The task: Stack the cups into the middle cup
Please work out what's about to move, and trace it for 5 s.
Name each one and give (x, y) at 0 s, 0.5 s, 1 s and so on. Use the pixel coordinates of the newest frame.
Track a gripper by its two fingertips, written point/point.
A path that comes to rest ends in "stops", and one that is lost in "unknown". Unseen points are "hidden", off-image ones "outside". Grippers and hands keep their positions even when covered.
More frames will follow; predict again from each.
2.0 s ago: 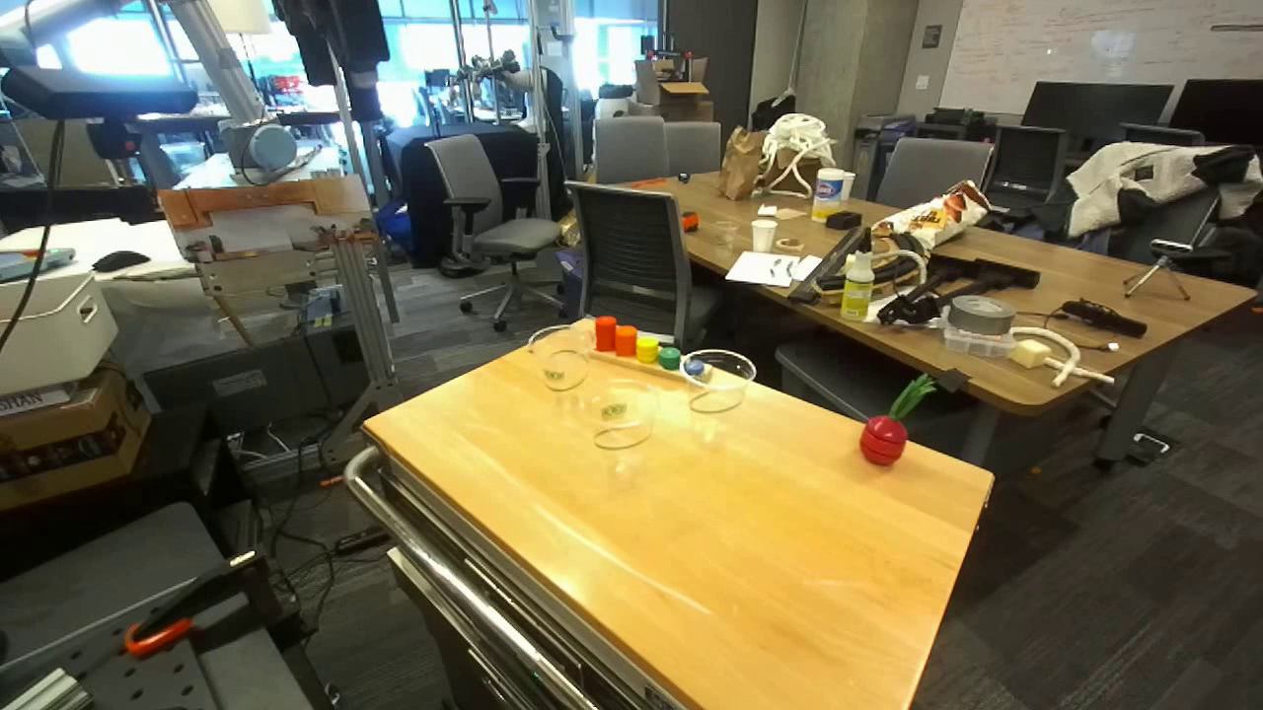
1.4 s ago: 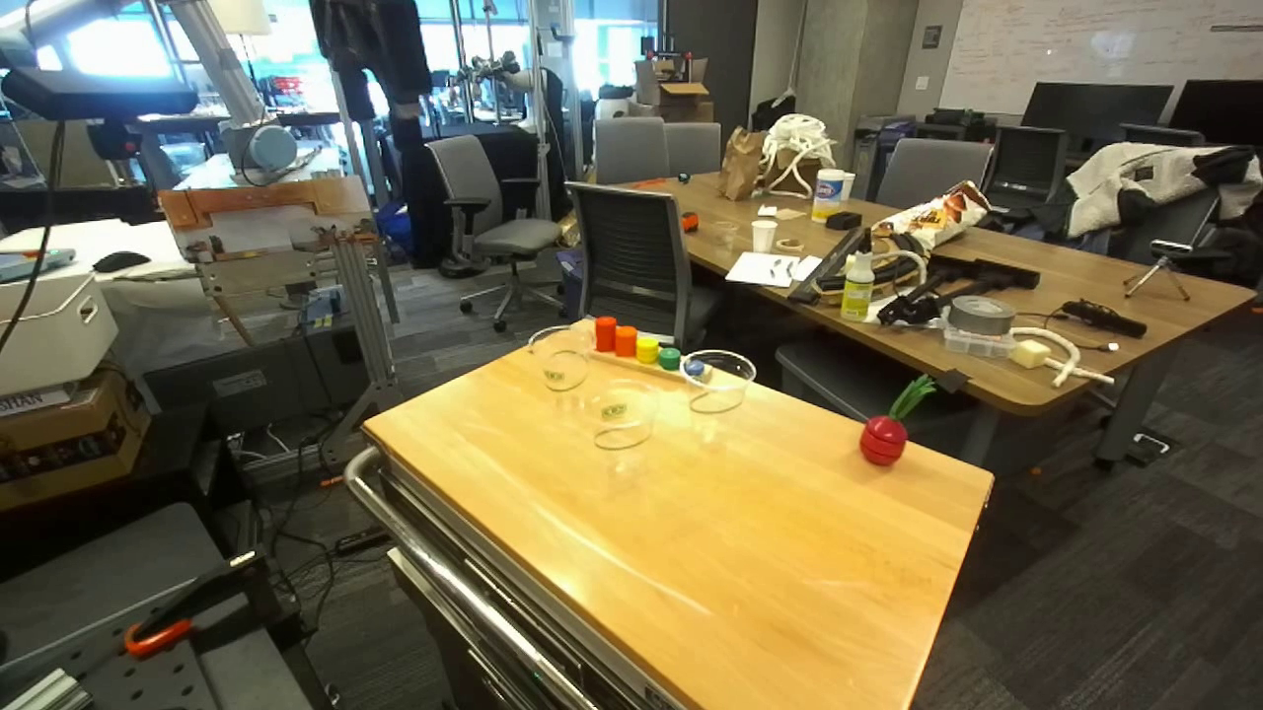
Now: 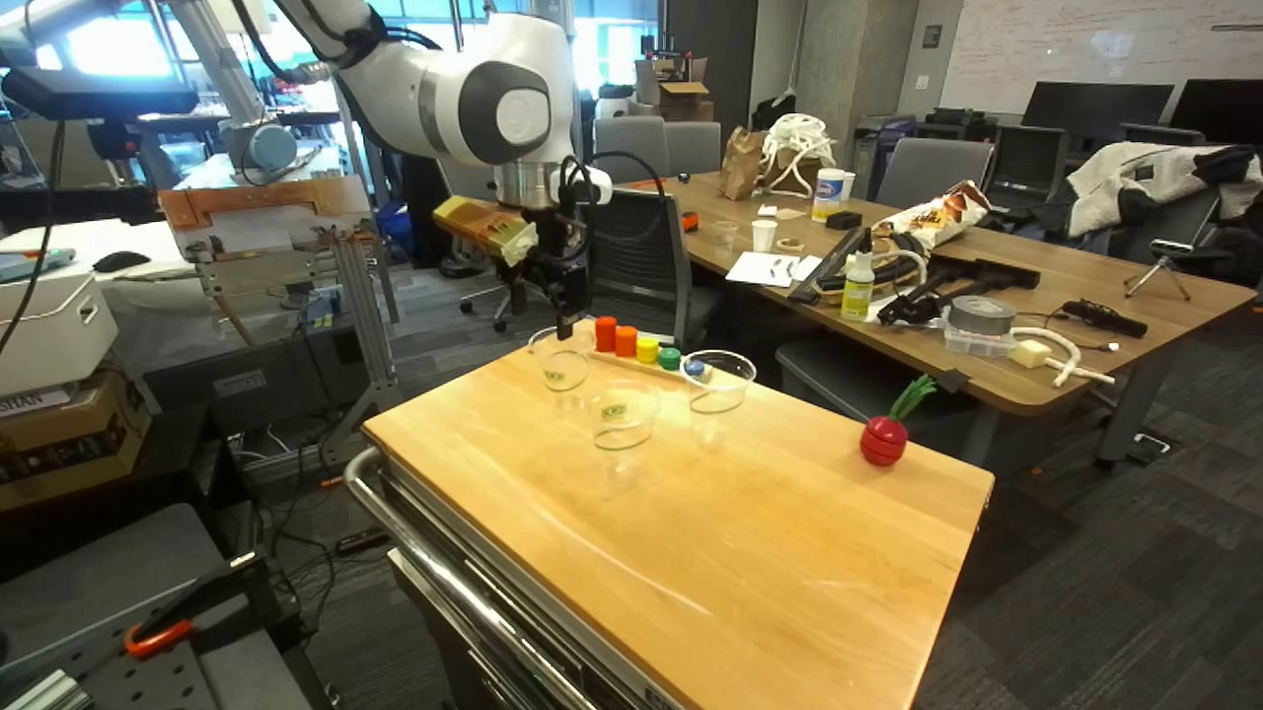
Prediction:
clear plastic cup: (562, 367) (562, 367) (562, 367) (562, 363) (564, 337) (614, 269) (583, 257) (561, 297) (576, 331) (603, 348) (611, 373)
gripper: (565, 336)/(522, 315) (594, 357)/(552, 340) (592, 377)/(568, 366) (579, 355)/(577, 353) (579, 335)/(578, 333) (623, 266)/(622, 263) (592, 245)/(591, 242) (551, 300)/(551, 297) (575, 349)/(574, 345) (603, 357)/(603, 354) (616, 357)/(616, 354)

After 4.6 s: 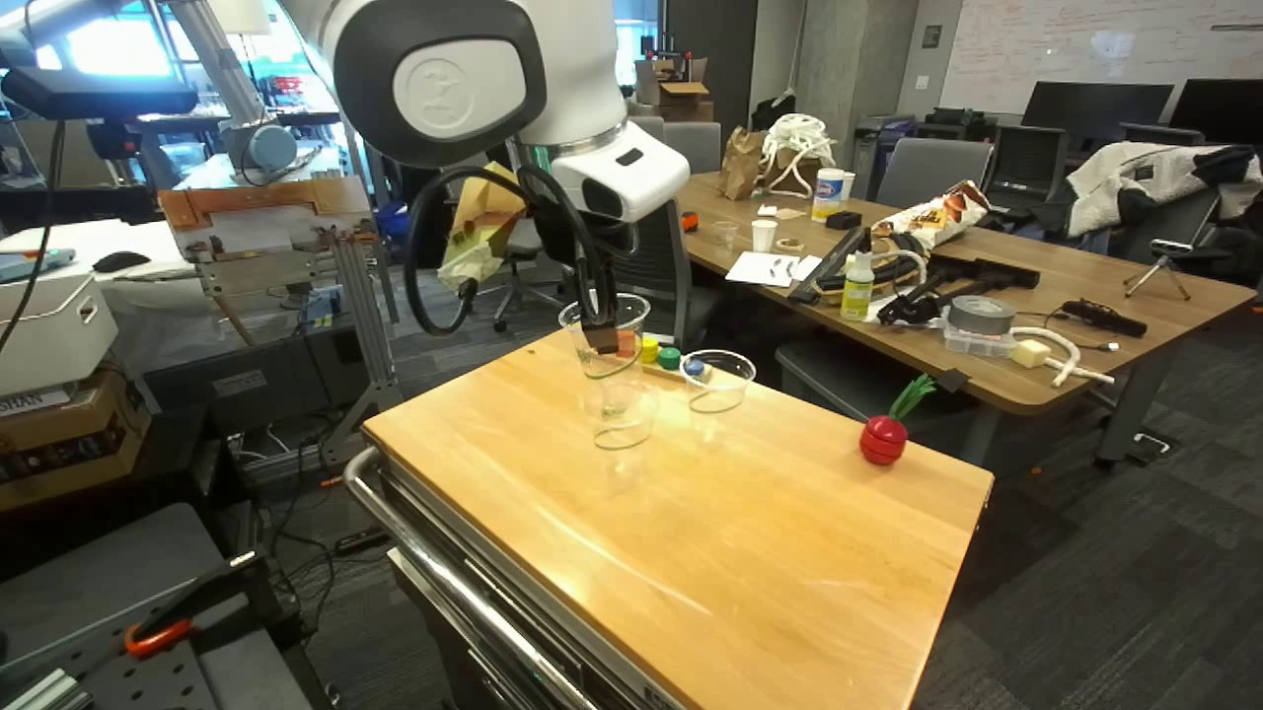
clear plastic cup: (608, 351) (610, 380) (613, 425) stops
clear plastic cup: (714, 396) (714, 396) (714, 396) (714, 396) (714, 396) (714, 396) (714, 397) (712, 398) (708, 385) (710, 329) (662, 276)
gripper: (609, 353)/(609, 350) (612, 362)/(612, 359) (603, 380)/(599, 351) (654, 340)/(640, 289) (713, 341)/(693, 292) (739, 380)/(717, 333) (741, 402)/(717, 358) (717, 414)/(708, 395) (709, 388)/(708, 386) (711, 335)/(710, 333) (668, 264)/(667, 261)

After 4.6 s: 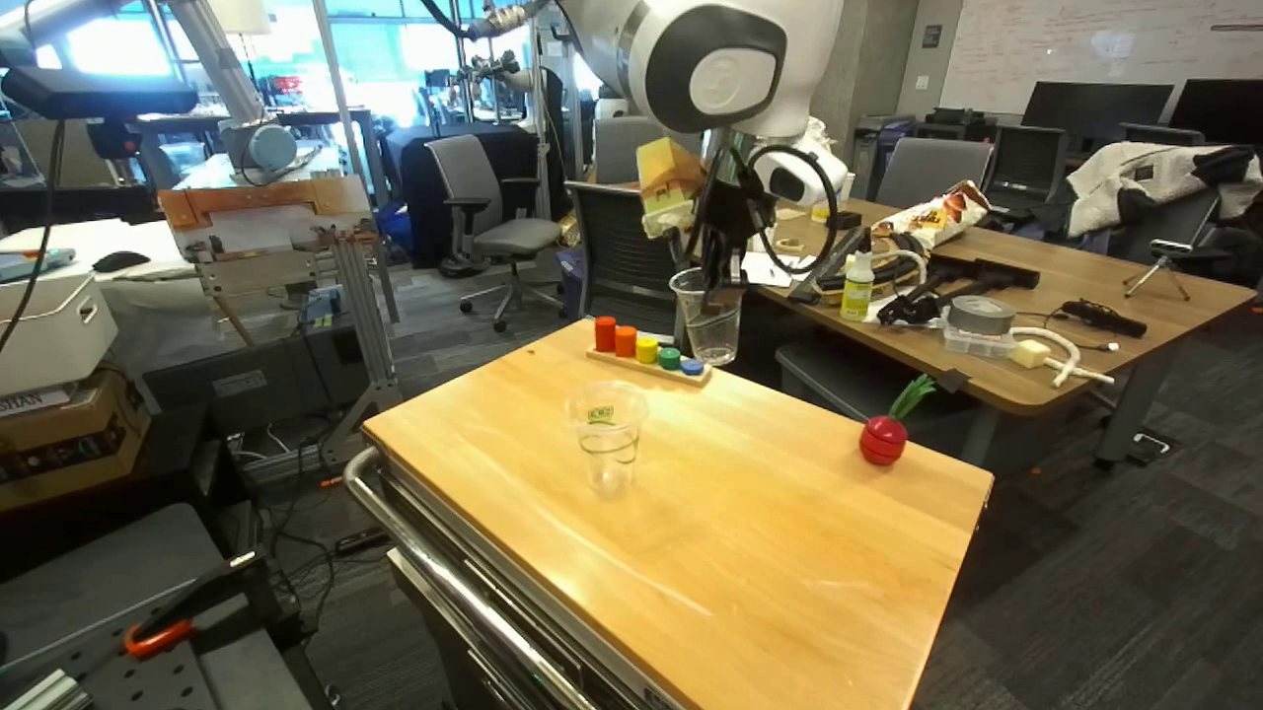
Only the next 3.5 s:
clear plastic cup: (710, 316) (649, 266) (603, 300) (575, 344) (589, 391) (606, 428) stops
gripper: (710, 318)/(709, 315) (647, 259)/(647, 256) (559, 292)/(559, 289) (570, 350)/(570, 346) (571, 388)/(570, 383) (590, 415)/(585, 374) (565, 355)/(538, 304) (484, 177)/(436, 144)

